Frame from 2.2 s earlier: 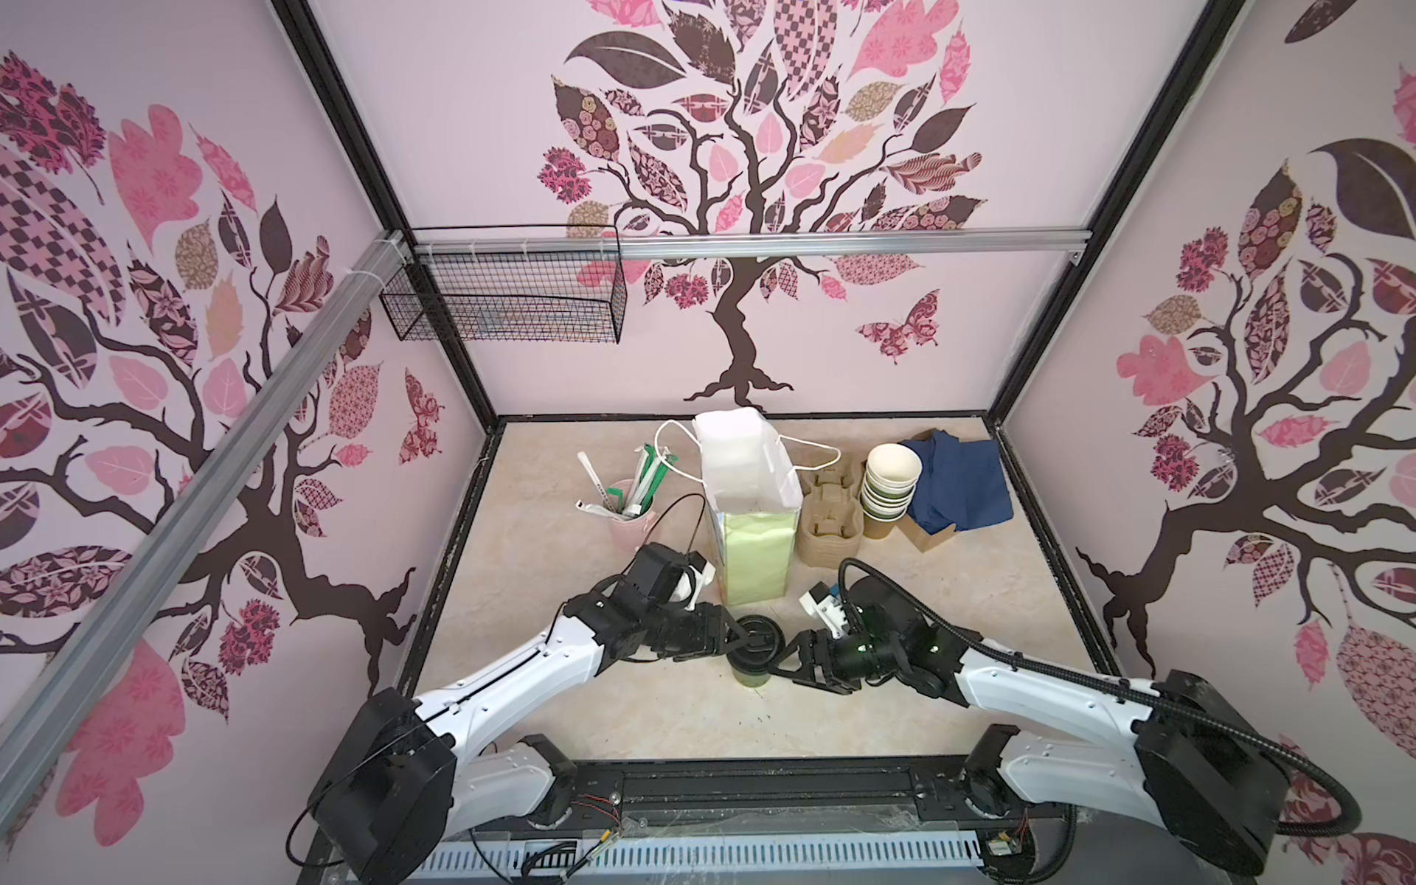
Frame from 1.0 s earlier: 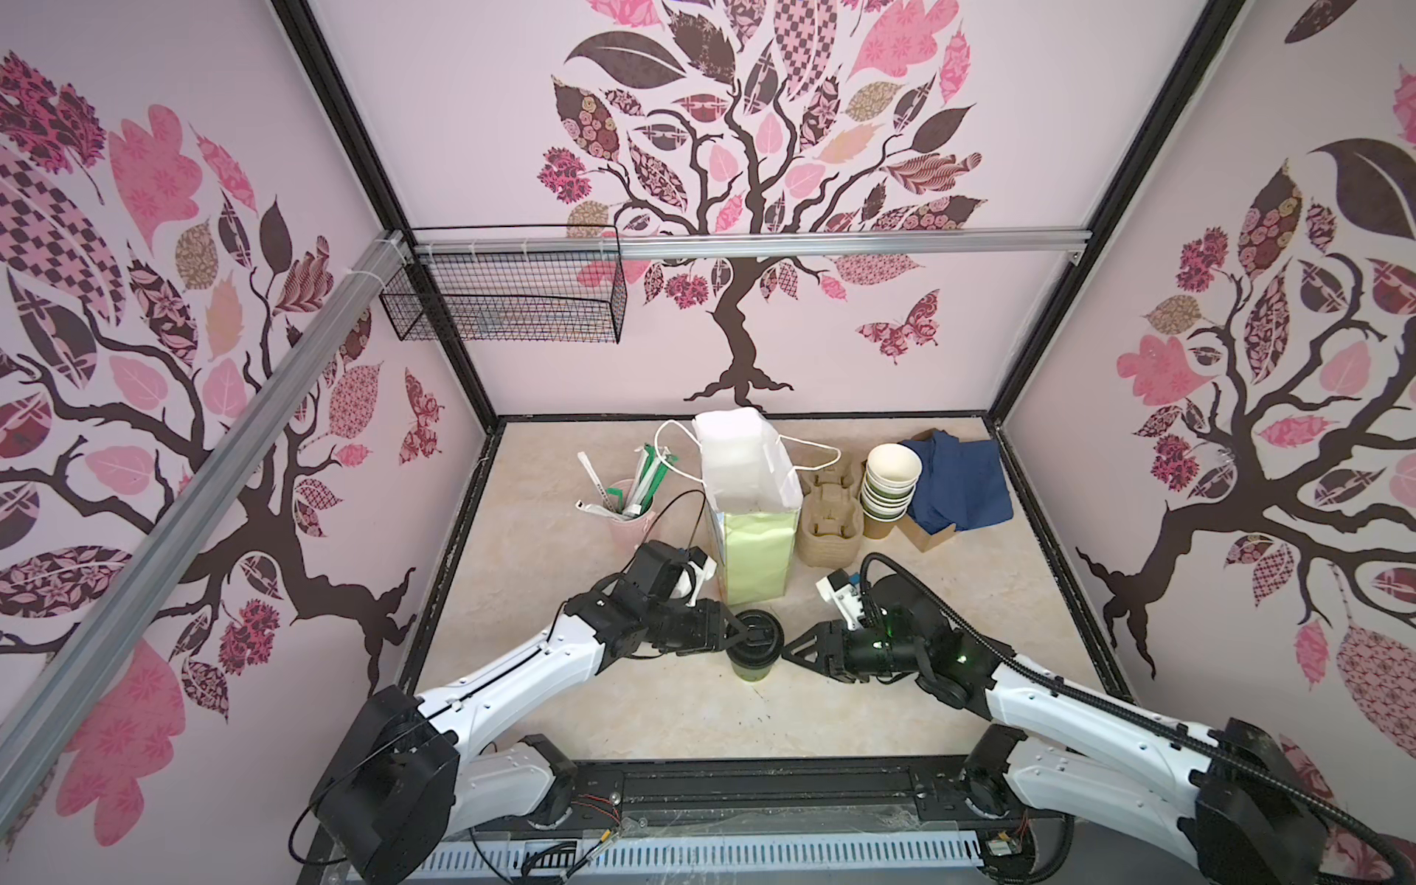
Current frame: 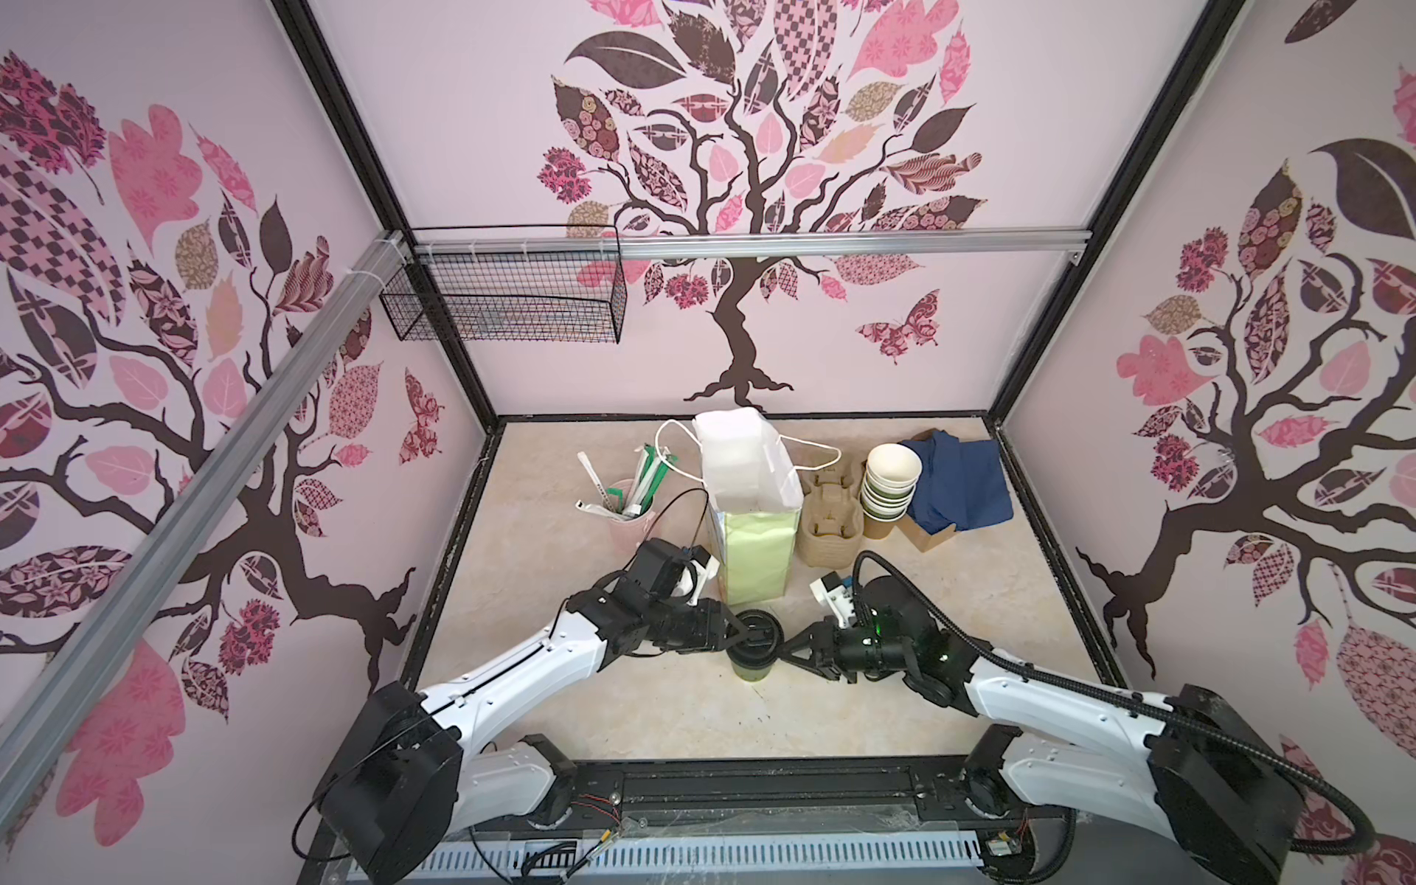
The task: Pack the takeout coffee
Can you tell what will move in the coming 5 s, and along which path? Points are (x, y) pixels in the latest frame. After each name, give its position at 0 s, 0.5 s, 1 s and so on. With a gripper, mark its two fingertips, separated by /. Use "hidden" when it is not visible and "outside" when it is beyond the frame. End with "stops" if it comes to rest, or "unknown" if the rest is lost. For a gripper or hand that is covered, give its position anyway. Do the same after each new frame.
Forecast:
robot's right gripper: (778, 653)/(782, 656) (784, 645)/(790, 650) (780, 624)/(787, 632) (772, 619)/(778, 627) (770, 621)/(776, 626) (789, 619)/(800, 629) (786, 651)/(795, 657) (779, 649)/(784, 654) (779, 652)/(782, 655) (780, 625)/(801, 638) (760, 615)/(784, 636)

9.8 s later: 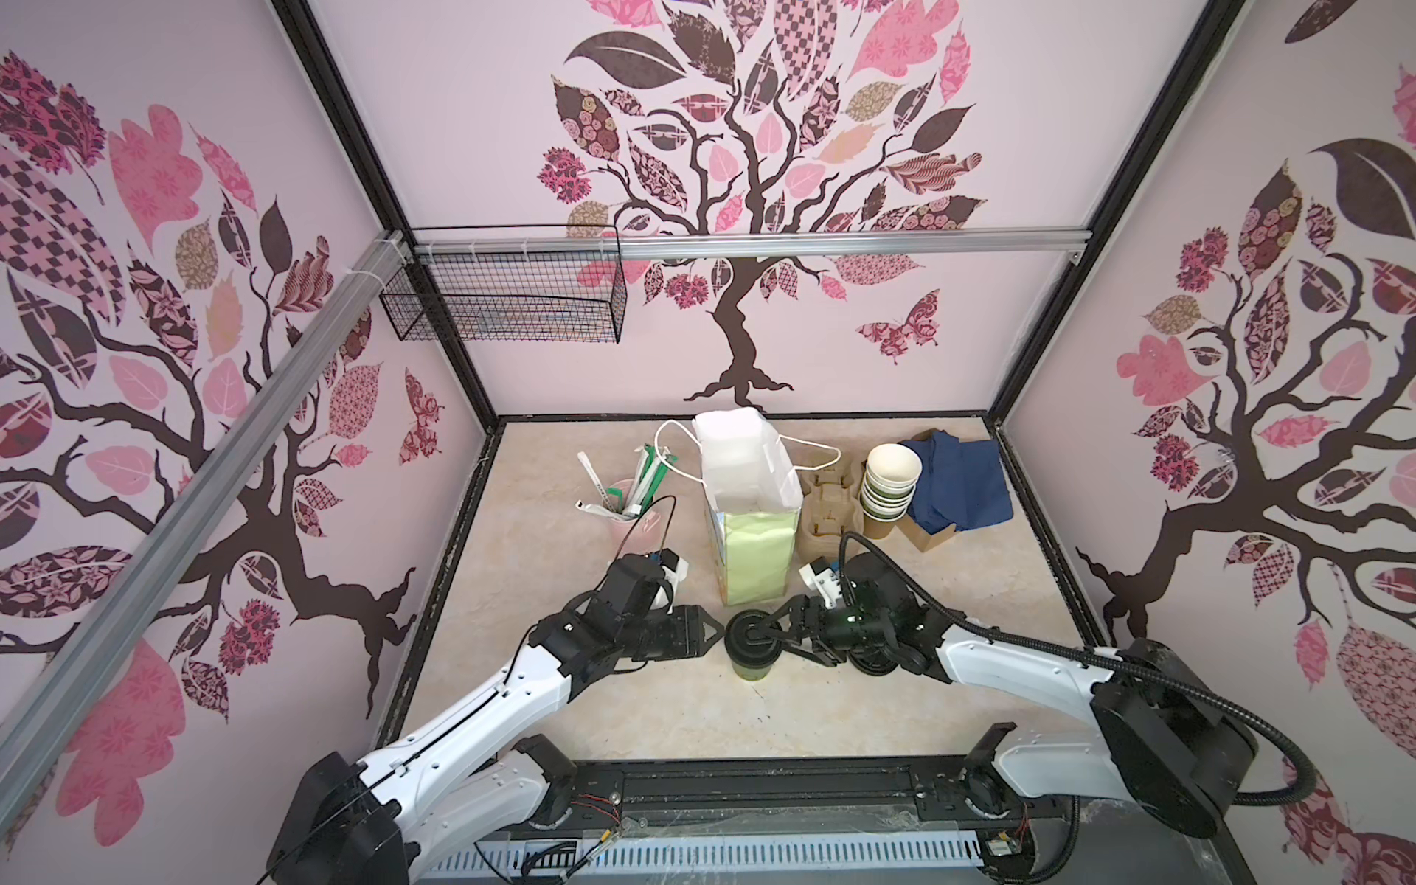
robot's left gripper: (700, 637)/(723, 633) (711, 633)/(743, 625) stops
robot's right gripper: (760, 630)/(781, 647) (759, 624)/(786, 642) (769, 676)/(797, 689) (764, 669)/(791, 684) (762, 662)/(787, 676) (761, 657)/(786, 670) (780, 649)/(807, 662) (801, 626)/(820, 641) (787, 631)/(801, 638) (784, 646)/(796, 650) (779, 642)/(789, 646)

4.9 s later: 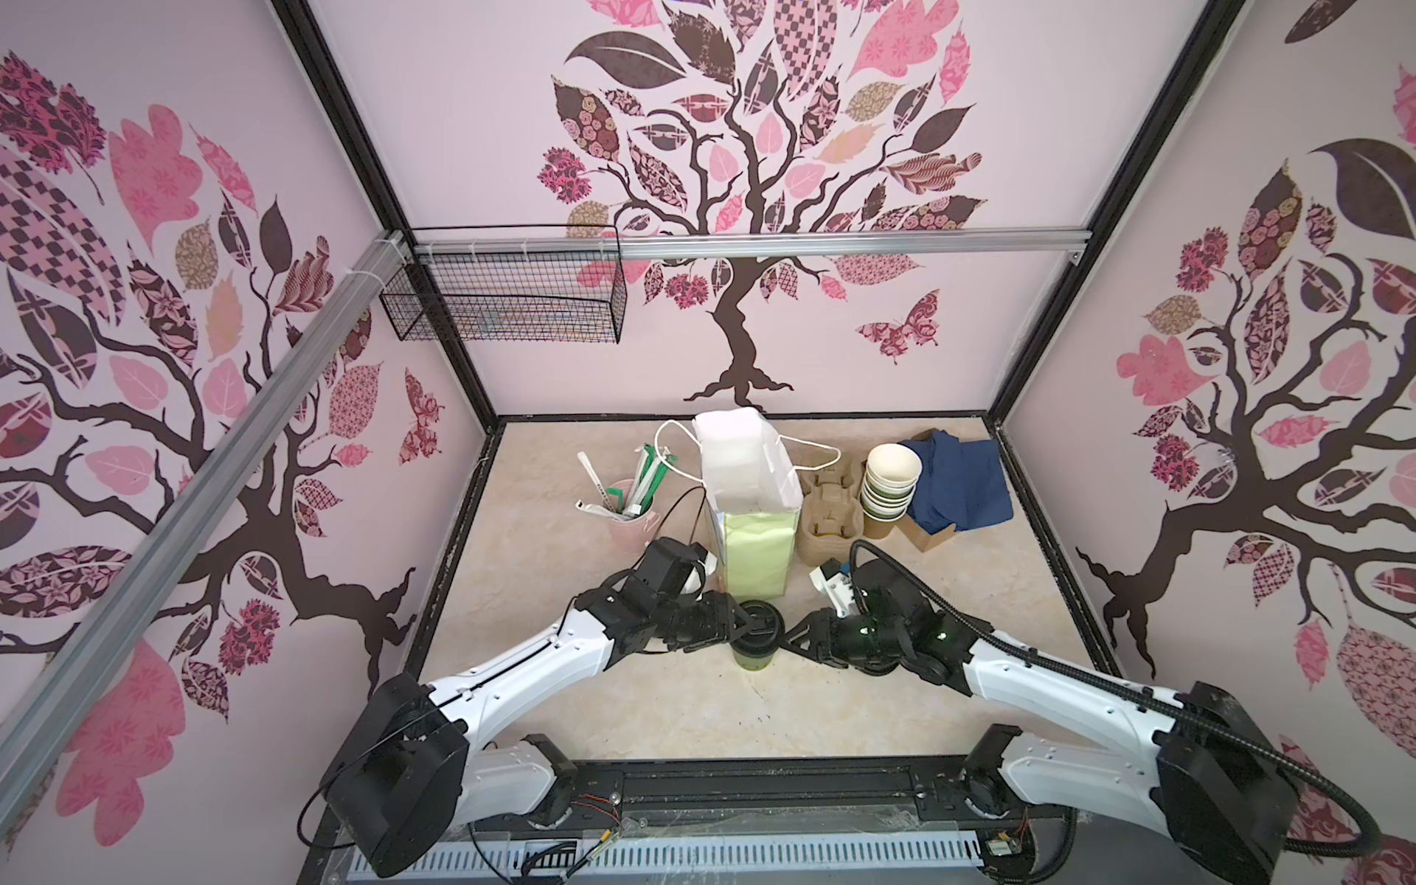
robot's right gripper: (780, 643)/(791, 646) (780, 642)/(789, 646) (780, 643)/(791, 646) (789, 622)/(802, 634) (780, 603)/(789, 615) (771, 615)/(781, 625) (782, 637)/(792, 646) (779, 621)/(791, 633) (770, 623)/(780, 632) (776, 622)/(791, 632) (790, 647)/(796, 653)

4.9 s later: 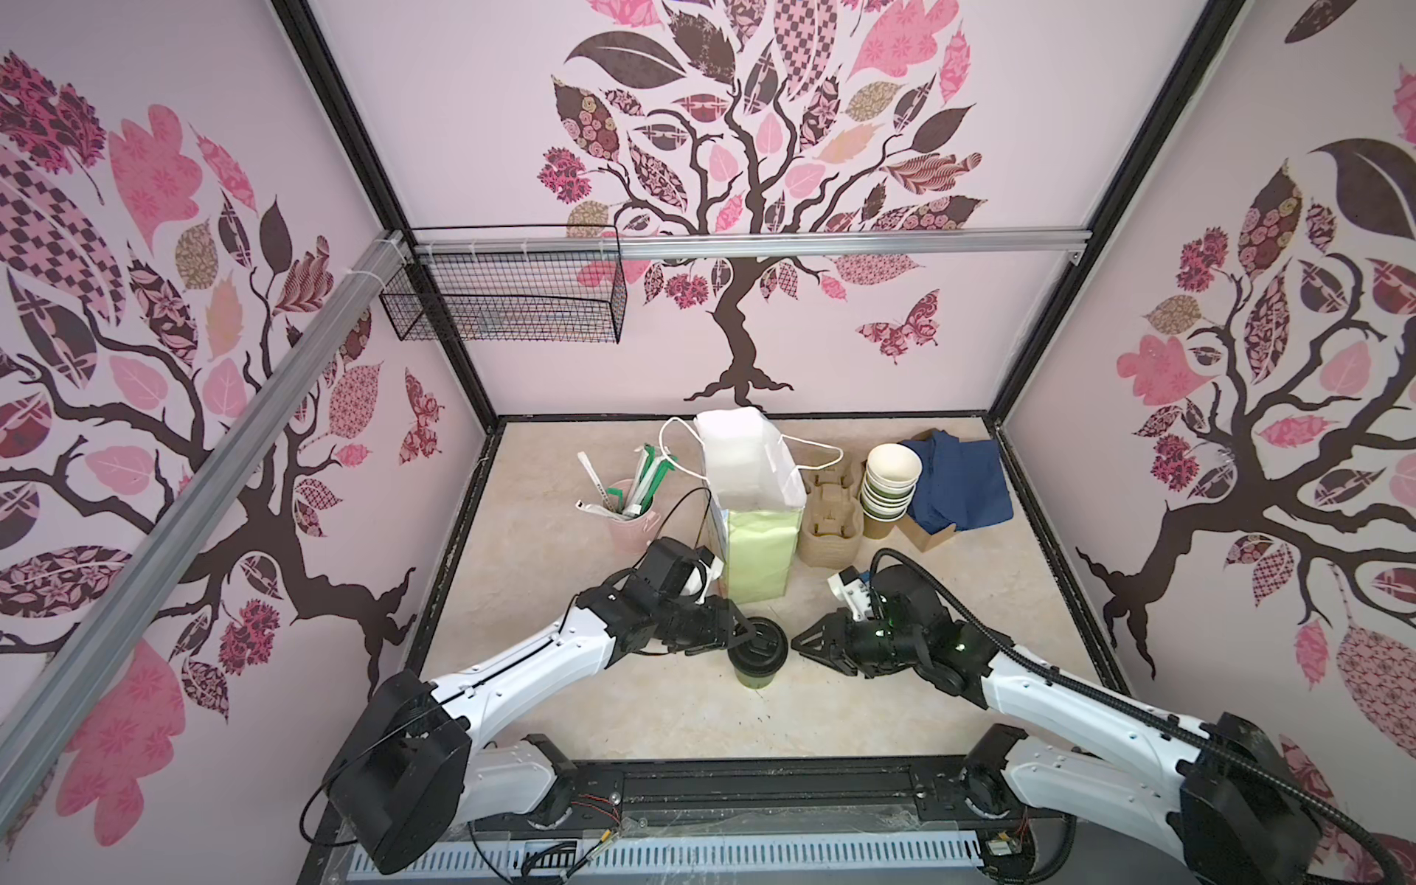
robot's right gripper: (791, 644)/(799, 651) (784, 652)/(788, 656) (784, 656)/(786, 657) (784, 653)/(791, 657) (779, 674)/(790, 680) (774, 671)/(784, 678) (775, 669)/(782, 673) (775, 671)/(783, 674) (778, 663)/(792, 667) (814, 642)/(835, 650) (823, 648)/(847, 659)

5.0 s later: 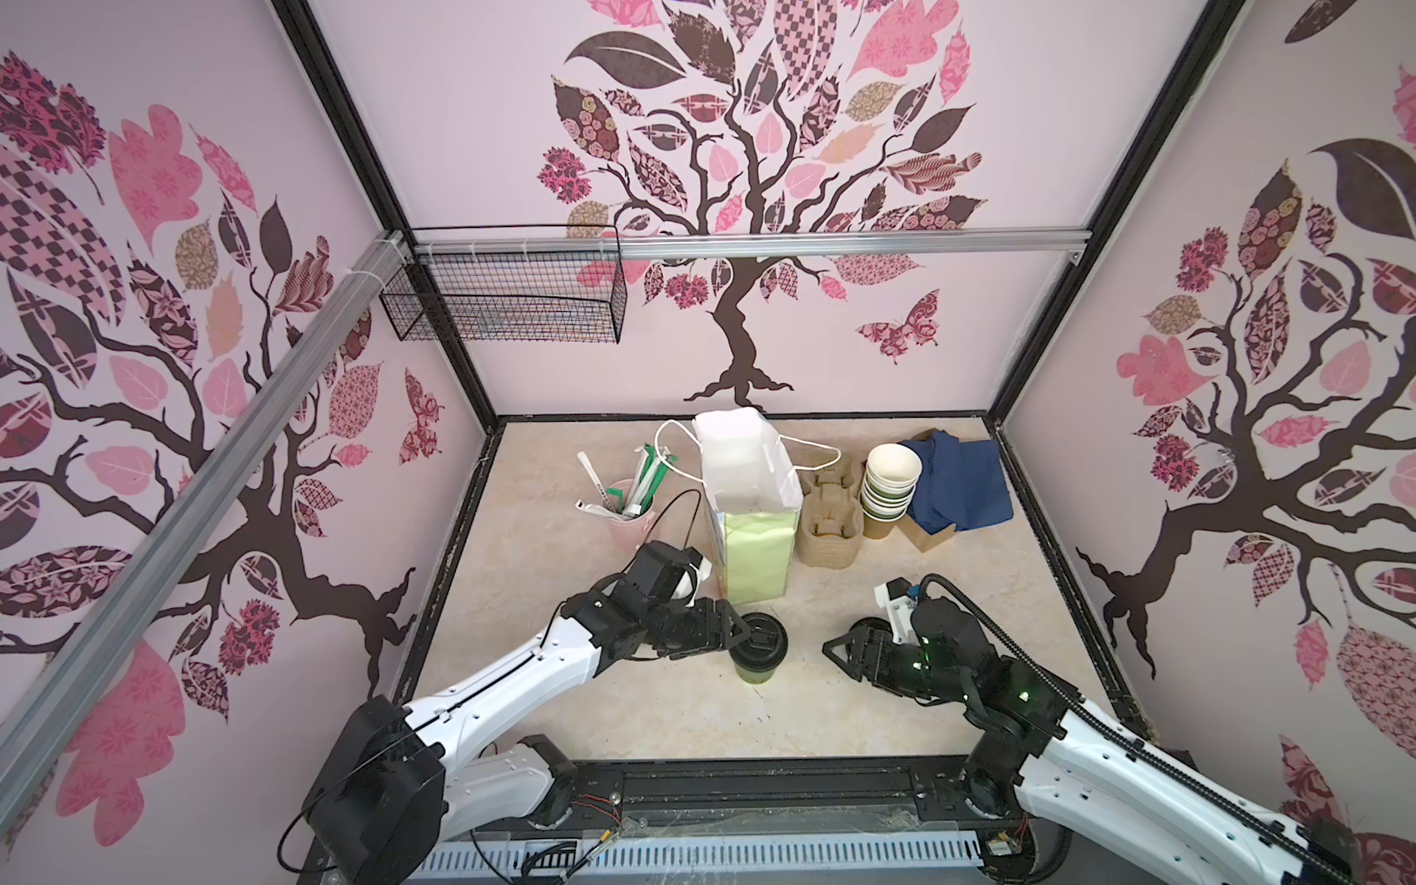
green cup with black lid: (757, 648) (757, 648) (757, 648) (757, 648) (757, 648) (757, 646) (799, 639) (846, 628) stops
robot's left gripper: (716, 641)/(749, 634) (654, 609)/(689, 596) (605, 631)/(639, 607) (605, 633)/(639, 608) (606, 635)/(641, 611) (607, 635)/(642, 611) (608, 635)/(643, 611) (611, 631)/(647, 608) (611, 631)/(647, 608) (632, 624)/(664, 608) (676, 624)/(702, 617)
robot's right gripper: (823, 649)/(847, 659) (788, 666)/(826, 651) (745, 663)/(790, 638) (735, 646)/(781, 625) (734, 643)/(780, 624) (736, 643)/(781, 625) (780, 638)/(825, 625) (835, 616)/(883, 612) stops

